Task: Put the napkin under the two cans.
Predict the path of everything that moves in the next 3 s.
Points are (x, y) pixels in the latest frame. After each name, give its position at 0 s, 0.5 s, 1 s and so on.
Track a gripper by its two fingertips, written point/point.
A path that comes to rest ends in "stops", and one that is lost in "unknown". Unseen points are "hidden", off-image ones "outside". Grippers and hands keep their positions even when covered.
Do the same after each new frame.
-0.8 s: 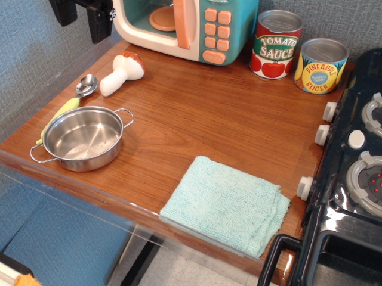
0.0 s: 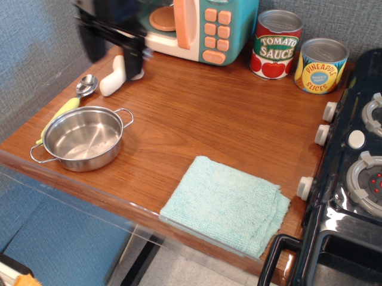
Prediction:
light blue folded napkin: (224, 206) (224, 206) (225, 205) (225, 205) (231, 165) (243, 130) (256, 105)
black robot gripper: (96, 60)/(133, 78) (149, 136)/(192, 160) (183, 190)/(229, 217) (188, 209)/(231, 235) (198, 168)/(238, 186) (212, 131)/(249, 144) (228, 107)/(263, 118)

